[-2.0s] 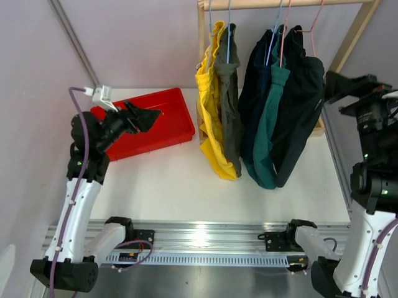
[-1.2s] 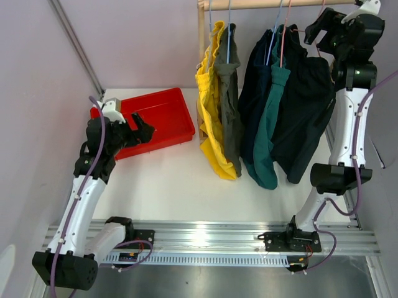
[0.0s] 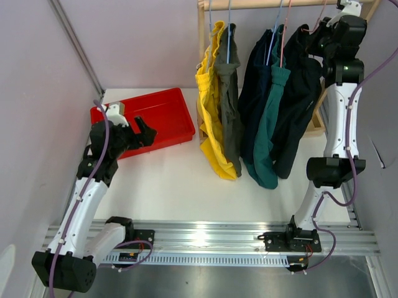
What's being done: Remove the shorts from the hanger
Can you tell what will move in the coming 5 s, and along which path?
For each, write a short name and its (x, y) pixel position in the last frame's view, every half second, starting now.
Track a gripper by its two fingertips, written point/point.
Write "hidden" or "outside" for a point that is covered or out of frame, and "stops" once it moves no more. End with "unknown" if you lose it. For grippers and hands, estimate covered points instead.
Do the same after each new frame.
black shorts: (295, 102) (316, 106) (307, 133) (310, 140) (309, 143) (283, 159) (281, 155) (242, 168) (157, 172) (114, 104) (153, 104)
teal shorts: (269, 115) (270, 118) (269, 118) (269, 118) (269, 118) (269, 118) (267, 116) (266, 113) (260, 116) stops
pink wire hanger: (316, 40) (347, 48) (334, 79) (340, 88) (342, 92) (324, 113) (326, 144) (330, 148) (333, 94) (331, 76) (331, 81)
pink wire hanger: (284, 37) (291, 40) (290, 40) (290, 40) (290, 40) (290, 40) (288, 40) (287, 43) stops
blue wire hanger: (271, 39) (280, 40) (279, 40) stops
blue wire hanger: (229, 36) (237, 35) stops
wooden clothes rack: (280, 70) (288, 74) stops
robot's left gripper: (136, 134)/(155, 131) (174, 112)/(195, 123) (262, 168)/(271, 198) (301, 171)/(317, 201) (318, 185)/(318, 185) (277, 230)/(277, 230) (297, 134)/(297, 134) (265, 181)/(265, 181) (91, 85)/(91, 85) (132, 46)/(132, 46) (137, 72)/(138, 71)
robot's right gripper: (309, 38)/(309, 38) (340, 41)/(340, 41) (325, 75)/(325, 75) (332, 85)/(332, 85) (331, 89)/(331, 89) (322, 93)/(322, 93) (317, 124)/(318, 124) (334, 127)/(334, 127) (331, 73)/(331, 73) (329, 61)/(329, 61) (326, 74)/(327, 74)

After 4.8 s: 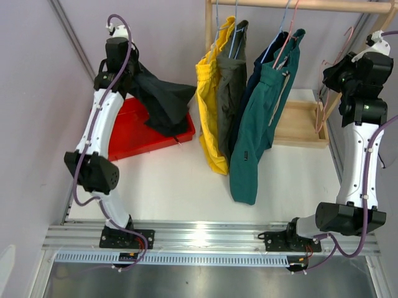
black shorts: (155, 99) (148, 113) stops
teal shorts: (261, 117) (261, 117) (261, 117) (261, 117) (261, 117) (261, 117) (261, 117) (261, 117) (261, 117) (265, 119) (278, 120)
navy shorts: (254, 97) (254, 97) (254, 97) (254, 97) (254, 97) (254, 97) (254, 97) (254, 97) (254, 97) (257, 97) (264, 98)
pink wire hanger: (330, 83) (335, 76) (343, 53) (343, 54) (340, 52) (343, 50) (346, 52) (346, 53) (348, 53) (351, 53) (360, 58)
pink wire hanger: (287, 43) (287, 43) (287, 43) (287, 43) (287, 43) (287, 43) (287, 43) (287, 43) (287, 43) (288, 42) (307, 42)
robot's left gripper: (133, 64)/(133, 64) (131, 93)/(152, 89) (133, 87)/(155, 83) (136, 89)/(157, 85) (131, 86)/(154, 82) (132, 106)/(155, 105) (134, 111)/(157, 110) (136, 112)/(158, 112) (136, 113)/(158, 113) (137, 114)/(159, 114) (165, 108)/(186, 116)
robot's right gripper: (327, 72)/(327, 72) (333, 63)/(333, 64) (343, 33)/(343, 33) (336, 43)/(339, 45) (361, 28)/(387, 45) (287, 24)/(308, 34) (275, 38)/(294, 47) (279, 45)/(292, 52) (274, 50)/(286, 55) (278, 55)/(278, 55) (298, 55)/(299, 55)

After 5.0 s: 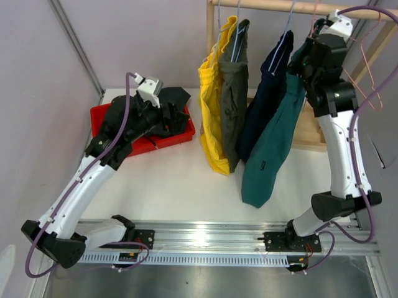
teal shorts: (279, 120) (297, 123) (293, 127) (292, 131) (282, 143) (280, 120) (222, 135) (156, 139) (144, 100) (154, 117) (151, 119)
olive shorts: (234, 94) (239, 88) stops
pink wire hanger: (361, 59) (353, 60) (349, 59) (346, 57) (350, 58) (350, 58) (349, 58) (348, 58) (346, 58) (347, 58) (350, 58)
pink wire hanger: (309, 42) (332, 48) (335, 62) (336, 69) (324, 83) (327, 101) (323, 84) (324, 65) (334, 64) (326, 58) (327, 54)
robot's left gripper: (167, 107)/(188, 115) (201, 110)/(219, 125) (267, 147)/(281, 169) (298, 150)/(298, 150) (268, 191)/(268, 191) (285, 93)/(285, 93) (234, 145)/(234, 145) (130, 70)/(130, 70) (128, 33)/(128, 33) (128, 79)/(147, 75) (123, 91)/(143, 85)
robot's right gripper: (301, 54)/(301, 55) (320, 61)/(320, 61) (315, 74)/(315, 74) (321, 80)/(321, 80) (311, 85)/(311, 85) (316, 96)/(316, 96) (339, 71)/(339, 71) (311, 67)/(311, 67) (326, 60)/(326, 60) (316, 59)/(317, 59) (323, 49)/(323, 49)

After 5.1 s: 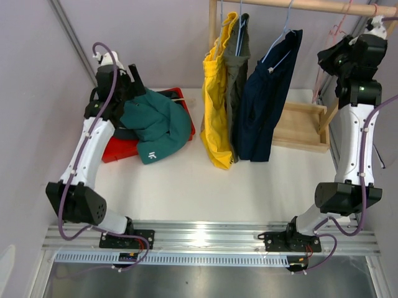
navy shorts: (264, 99) (264, 99) (264, 99) (264, 99) (264, 99) (263, 97) (267, 92) (261, 99) (262, 104) (263, 120) (259, 123)
pink wire hanger: (327, 53) (326, 54) (324, 53) (320, 52) (325, 53) (327, 54) (334, 56) (336, 56) (336, 56) (335, 55) (332, 54)
blue wire hanger: (280, 43) (280, 43) (280, 43) (280, 43) (280, 43) (278, 42) (285, 37) (277, 50) (282, 56) (284, 67) (282, 70)
robot's left gripper: (121, 89)/(141, 83) (113, 90)/(137, 84) (112, 99)/(136, 93) (126, 115)/(148, 113) (127, 118)/(149, 117) (130, 120)/(151, 119) (164, 119)/(184, 128) (229, 119)/(244, 137) (259, 132)/(259, 133) (253, 149)/(253, 149) (239, 161)/(239, 161)
robot's right gripper: (320, 54)/(321, 54) (315, 53)/(331, 65) (319, 41)/(339, 55) (262, 49)/(281, 59) (255, 47)/(271, 55) (258, 56)/(258, 56) (266, 43)/(266, 43) (252, 61)/(252, 61) (255, 68)/(255, 68) (260, 74)/(261, 74) (262, 73)/(265, 73)

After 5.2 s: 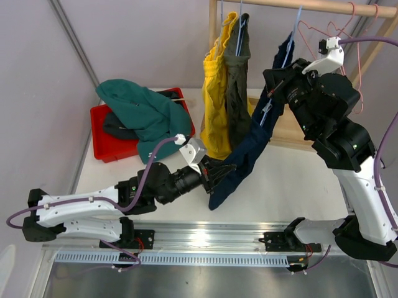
navy shorts: (256, 124) (252, 124) (243, 119) (203, 107) (146, 104) (137, 121) stops
blue wire hanger: (281, 71) (287, 87) (305, 114) (311, 131) (289, 120) (279, 110) (293, 79) (307, 54) (311, 50) (314, 53) (306, 50)
robot's left gripper: (235, 165)/(235, 165) (229, 180)/(229, 180) (231, 100)/(231, 100) (164, 45)/(164, 45) (101, 33)/(101, 33) (115, 73)/(119, 71) (115, 98)/(138, 91) (108, 96)/(132, 90) (114, 102)/(137, 96) (115, 104)/(138, 100) (119, 108)/(142, 104)
robot's right gripper: (268, 70)/(268, 70) (278, 71)/(278, 71) (290, 112)/(290, 112) (310, 127)/(310, 127) (284, 113)/(284, 114) (275, 108)/(275, 108) (302, 58)/(303, 58) (314, 38)/(314, 38) (303, 48)/(303, 48) (316, 42)/(338, 56) (243, 36)/(264, 45)

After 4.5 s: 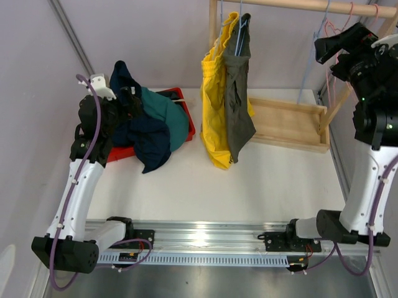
olive shorts: (238, 90) (238, 90) (238, 90) (238, 89) (239, 85) (246, 83) (255, 87) (261, 95) (261, 103) (244, 116) (243, 130)
pink wire hanger: (352, 57) (354, 57) (348, 52) (346, 51) (347, 53) (349, 54) (352, 56) (354, 57) stops
pink wire hanger: (335, 56) (331, 55) (326, 51) (324, 50) (326, 52) (331, 54) (336, 55) stops
blue wire hanger: (313, 53) (306, 50) (306, 50) (308, 50) (312, 51) (317, 53) (320, 53) (317, 53) (313, 53) (315, 53) (318, 53)
blue wire hanger: (239, 32) (239, 32) (239, 32) (239, 31) (241, 28) (253, 30) (268, 41) (277, 51) (278, 59) (261, 70) (257, 80)
robot's left gripper: (116, 105)/(139, 100) (119, 108)/(142, 104) (121, 108)/(144, 105) (122, 108)/(144, 105) (130, 107)/(151, 106) (178, 111)/(195, 124) (240, 122)/(255, 143) (264, 135)/(265, 136) (253, 175)/(253, 175) (244, 183)/(244, 183) (248, 202)/(248, 202)
robot's right gripper: (317, 41)/(339, 55) (239, 39)/(259, 47) (225, 47)/(245, 53) (228, 47)/(235, 49) (233, 47)/(233, 47) (252, 35)/(252, 35) (255, 62)/(256, 62) (265, 67)/(266, 67) (263, 79)/(264, 79) (261, 76)/(261, 76) (259, 85)/(259, 85)

